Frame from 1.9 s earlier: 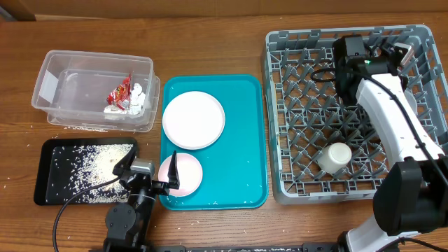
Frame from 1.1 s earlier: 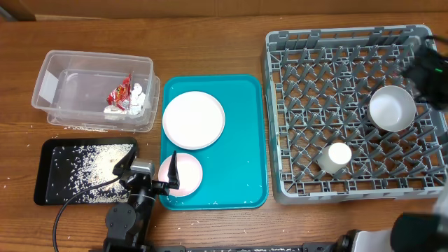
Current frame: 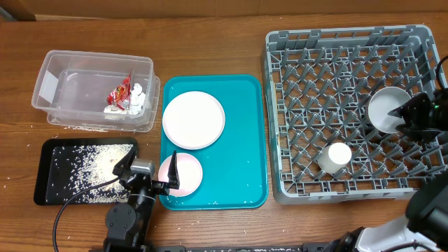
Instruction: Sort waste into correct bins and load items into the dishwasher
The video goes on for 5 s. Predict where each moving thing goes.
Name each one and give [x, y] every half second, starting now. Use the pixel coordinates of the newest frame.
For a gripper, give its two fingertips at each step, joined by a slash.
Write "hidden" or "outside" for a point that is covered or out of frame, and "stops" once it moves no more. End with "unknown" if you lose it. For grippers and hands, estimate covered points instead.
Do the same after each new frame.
grey-white bowl: [390, 110] [389, 109] [389, 110] [375, 104] [341, 84] [332, 84] [318, 105] [317, 109] [315, 113] [313, 117] [312, 118]
robot's right gripper: [389, 114]/[397, 127] [398, 118]/[407, 133] [395, 127]/[397, 131] [403, 117]/[403, 117] [373, 97]/[374, 97] [351, 90]/[351, 90] [335, 104]/[336, 104] [337, 103]/[337, 103] [338, 102]/[338, 102] [326, 115]/[331, 113] [326, 120]/[326, 120]

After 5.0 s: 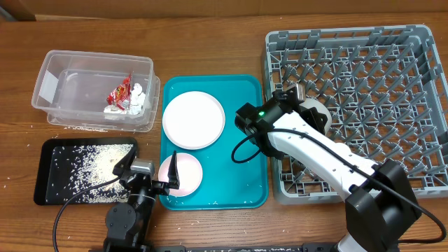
grey-white bowl: [312, 118] [295, 123] [287, 133] [286, 134] [286, 134] [286, 134] [286, 134] hidden [286, 134] stops
small pink bowl: [181, 174] [176, 173] [174, 172] [174, 172] [174, 172] [180, 172] [201, 155] [269, 76] [328, 46] [320, 61] [301, 79]
white cup: [335, 157] [327, 154] [324, 153] [323, 153] [323, 153] [323, 153] [323, 153] [323, 153] [323, 153] [323, 153] hidden
robot's right gripper: [326, 120]/[326, 120] [296, 136]/[300, 134] [283, 141]/[291, 138] [227, 121]/[244, 118] [201, 136]/[216, 134] [195, 173]/[206, 171] [218, 165]/[218, 165] [303, 64]/[303, 64] [350, 52]/[350, 52] [336, 64]/[336, 64] [306, 81]/[312, 76]

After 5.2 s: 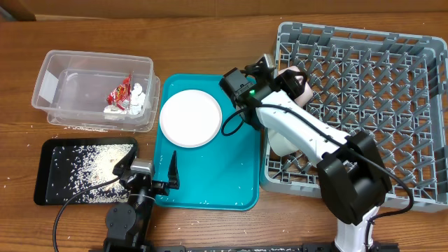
pale pink plate: [190, 118] [190, 118] [190, 118] [192, 118] [194, 118] [207, 105] [223, 91] [335, 31] [333, 63] [334, 80] [332, 92]
robot's right gripper: [296, 87]/[307, 78] [264, 84]/[283, 76] [212, 124]/[227, 122] [214, 138]/[226, 138] [220, 130]/[229, 131] [227, 130]/[227, 130] [257, 98]/[258, 98] [364, 53]/[364, 53] [358, 69]/[358, 69] [359, 79]/[360, 79] [351, 94]/[356, 94]

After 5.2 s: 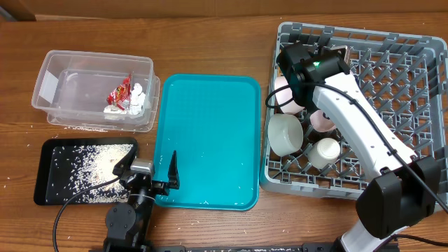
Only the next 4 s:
robot's right gripper: [343, 95]/[359, 94] [309, 73]/[331, 75] [268, 115]/[311, 102] [318, 64]/[370, 60] [323, 122]/[362, 120] [322, 144]/[357, 141] [319, 143]/[352, 141] stops

